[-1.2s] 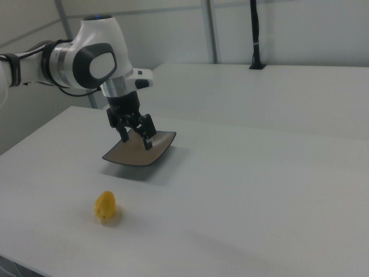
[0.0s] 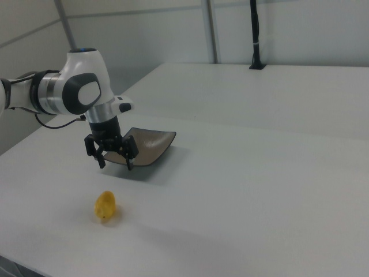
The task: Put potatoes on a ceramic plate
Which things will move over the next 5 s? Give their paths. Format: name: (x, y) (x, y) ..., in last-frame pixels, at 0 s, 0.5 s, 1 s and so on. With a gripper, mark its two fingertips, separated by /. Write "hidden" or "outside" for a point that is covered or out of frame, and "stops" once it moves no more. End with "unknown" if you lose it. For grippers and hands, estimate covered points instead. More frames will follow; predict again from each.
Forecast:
yellow potato: (105, 205) (103, 203) (101, 201) (103, 192) (115, 157) (135, 147) (143, 145) (143, 147) (144, 148) stops
gripper: (131, 169)/(105, 167) (117, 189)/(89, 191) (109, 205)/(90, 206) (113, 193)/(94, 194) (125, 159)/(110, 154) (147, 143)/(136, 132) (148, 143)/(134, 129) (138, 159)/(119, 153) (146, 154)/(125, 149) (149, 149)/(127, 141) (148, 149)/(126, 141)

